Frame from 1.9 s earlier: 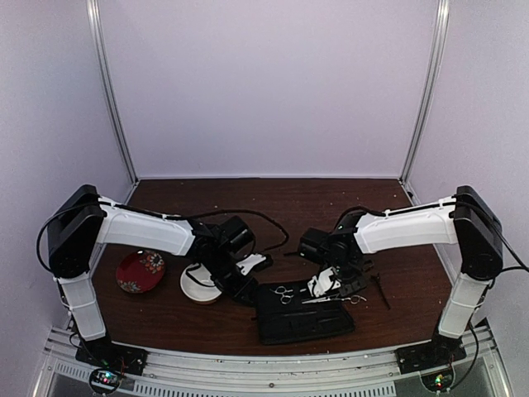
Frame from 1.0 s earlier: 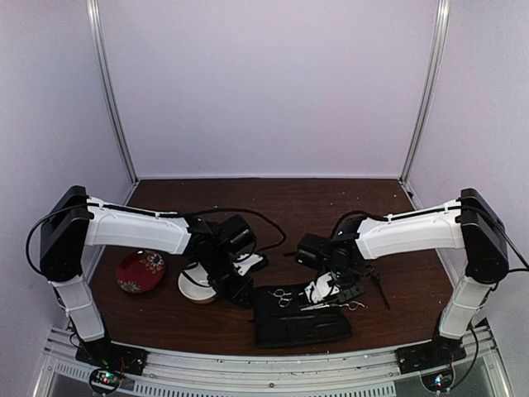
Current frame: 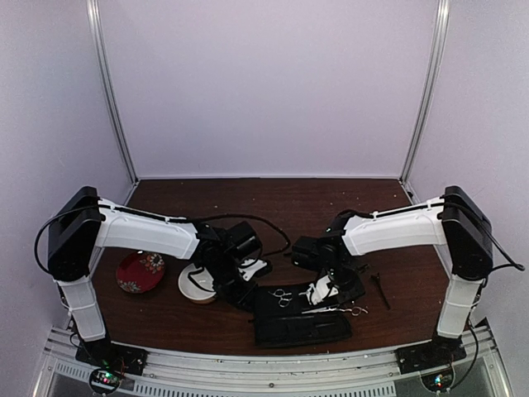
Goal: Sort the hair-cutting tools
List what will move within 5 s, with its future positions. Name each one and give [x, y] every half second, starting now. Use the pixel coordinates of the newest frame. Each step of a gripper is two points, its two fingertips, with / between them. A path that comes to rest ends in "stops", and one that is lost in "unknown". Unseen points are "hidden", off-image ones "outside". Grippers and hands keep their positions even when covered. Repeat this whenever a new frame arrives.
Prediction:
silver cutting scissors: [338, 310] [338, 304] [336, 299] [326, 289] [323, 287] [322, 286] [323, 286] [328, 288] [335, 285] [338, 288] [336, 290]
robot's left gripper: [250, 309]/[253, 311] [251, 308]/[254, 309] [248, 296]/[256, 300] [265, 267]/[272, 285] [283, 269]/[288, 284] [289, 274]/[292, 284] [290, 280]/[291, 282] [258, 278]/[264, 288] [249, 299]/[250, 300] [250, 306]/[251, 307] [250, 307]/[251, 308]
robot's right gripper: [350, 294]/[350, 293] [350, 290]/[350, 290] [352, 283]/[352, 283] [338, 274]/[338, 273] [335, 273]/[335, 272] [335, 273]/[335, 273] [335, 274]/[335, 273] [340, 278]/[340, 277] [345, 269]/[345, 269] [349, 271]/[349, 271] [348, 274]/[348, 273]

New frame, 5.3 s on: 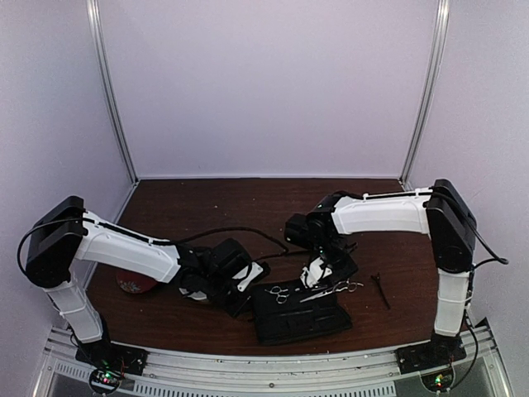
silver cutting scissors: [335, 290] [335, 290] [330, 292] [318, 298] [308, 299] [304, 300] [302, 301] stops
silver thinning scissors: [293, 291] [293, 291] [292, 291] [291, 291] [286, 290] [282, 290] [281, 291] [284, 291] [287, 291] stops
robot's left gripper: [251, 307]/[251, 308] [251, 308]/[252, 308] [252, 308]/[252, 308] [252, 308]/[253, 309] [253, 308]/[254, 308] [254, 308]/[254, 308] [249, 298]/[250, 299] [253, 295]/[254, 295] [266, 298]/[267, 299] [269, 298]/[270, 298] [276, 293]/[277, 293]
robot's right gripper: [345, 274]/[344, 274] [345, 274]/[345, 273] [339, 277]/[339, 276] [327, 287]/[327, 286] [319, 289]/[319, 288] [313, 290]/[313, 290] [318, 290]/[315, 282] [331, 301]/[330, 293] [326, 300]/[325, 294] [321, 301]/[320, 295] [318, 300]/[318, 294]

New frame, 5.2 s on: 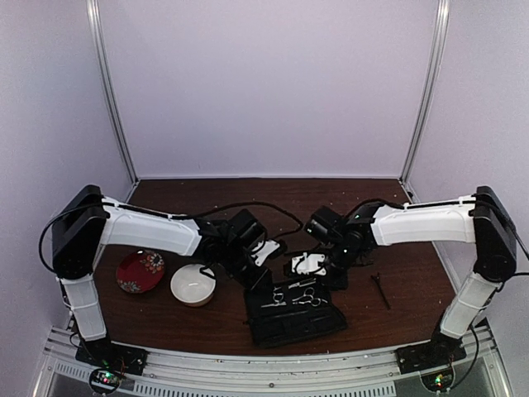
black hair clip: [381, 290] [381, 290] [381, 290] [382, 290] [379, 285] [365, 280] [351, 276] [339, 272] hidden hidden hidden
robot's left gripper: [269, 288]/[272, 291] [247, 279]/[257, 285] [248, 300]/[256, 309] [260, 302]/[268, 312] [269, 289]/[275, 301] [298, 289]/[302, 302] [304, 270]/[309, 283] [308, 265]/[313, 278] [314, 265]/[317, 272] [315, 270]/[315, 271] [251, 295]/[251, 296]
robot's right gripper: [319, 290]/[319, 282] [345, 291]/[346, 281] [378, 297]/[381, 284] [387, 296]/[390, 288] [381, 284]/[381, 283] [357, 278]/[357, 277] [346, 270]/[346, 269] [345, 273]/[344, 272] [342, 274]/[342, 273] [344, 280]/[344, 269] [327, 275]/[327, 265]

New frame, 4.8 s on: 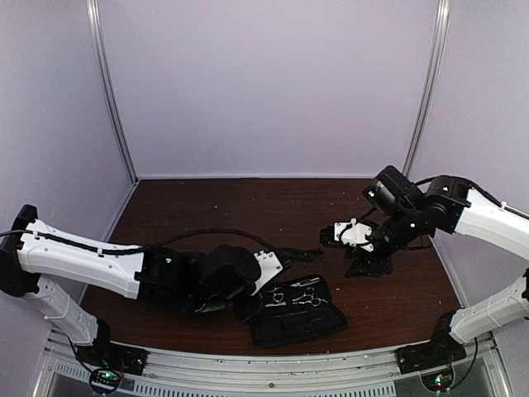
black zip tool case: [293, 312] [293, 312] [293, 312] [294, 310] [299, 303] [303, 298] stops
silver cutting scissors: [298, 302] [298, 302] [298, 302] [299, 300] [302, 292] [305, 283] stops
silver thinning scissors: [288, 289] [288, 289] [288, 289] [289, 287] [294, 279] [297, 270] stops
robot's left gripper: [267, 285]/[268, 286] [244, 304]/[244, 305] [245, 307]/[245, 308] [248, 314]/[249, 315] [246, 316]/[246, 317] [247, 316]/[248, 316] [265, 317]/[266, 318] [275, 320]/[278, 323] [274, 323]/[275, 324] [275, 323]/[276, 324] [282, 323]/[283, 323]
robot's right gripper: [346, 276]/[346, 259] [313, 277]/[313, 268] [307, 279]/[307, 271] [309, 274]/[309, 270] [317, 256]/[317, 256] [320, 251]/[320, 251] [322, 253]/[323, 252] [342, 278]/[346, 267] [344, 293]/[348, 283] [343, 299]/[347, 289] [344, 302]/[347, 292]

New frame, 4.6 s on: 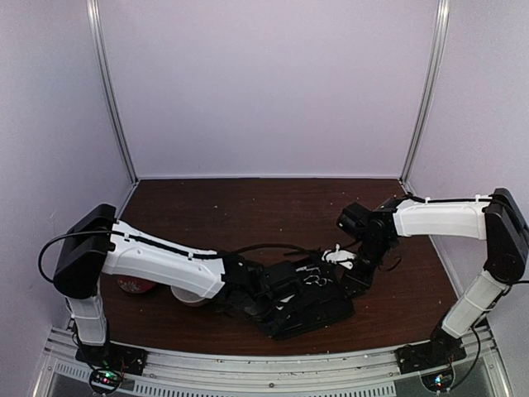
robot's left gripper: [277, 323]/[278, 324] [280, 323]/[280, 324] [275, 325]/[276, 325] [276, 327]/[276, 328] [273, 321]/[273, 321] [277, 321]/[278, 322] [279, 320]/[279, 321] [292, 315]/[292, 316] [285, 301]/[291, 313] [264, 237]/[272, 244] [287, 240]/[295, 248]
robot's right gripper: [343, 299]/[347, 289] [344, 302]/[348, 292] [344, 305]/[348, 294] [344, 304]/[348, 294] [345, 304]/[349, 293] [345, 303]/[349, 292] [344, 303]/[348, 292] [343, 304]/[347, 293] [347, 291]/[352, 280] [355, 268]/[360, 255] [337, 247]/[341, 236]

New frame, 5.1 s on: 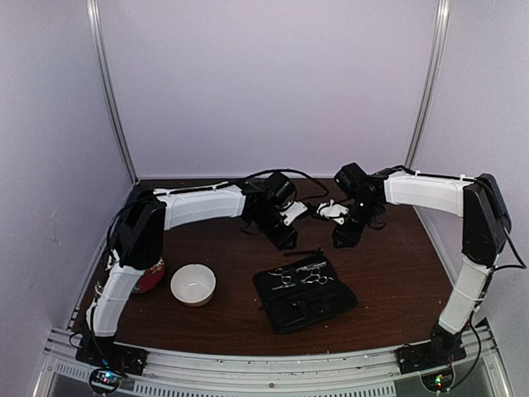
black hair clip: [303, 252] [303, 252] [304, 252] [307, 249] [311, 240] [319, 239] [325, 245] [326, 246] [327, 248] [330, 249] [342, 260]
robot's left gripper: [287, 240]/[295, 248] [290, 250]/[296, 257] [295, 252]/[298, 255] [299, 253]/[300, 254] [302, 248]/[302, 249] [305, 241]/[305, 242] [316, 249]/[317, 250] [317, 250]/[317, 251] [317, 250]/[317, 251] [318, 252]/[318, 253] [306, 254]/[310, 263]
robot's right gripper: [336, 246]/[341, 235] [342, 247]/[348, 237] [353, 246]/[360, 237] [341, 241]/[345, 234] [345, 242]/[349, 235] [357, 243]/[358, 234] [351, 252]/[350, 244] [350, 247]/[349, 239] [349, 247]/[349, 244] [348, 248]/[348, 245] [355, 255]/[355, 255]

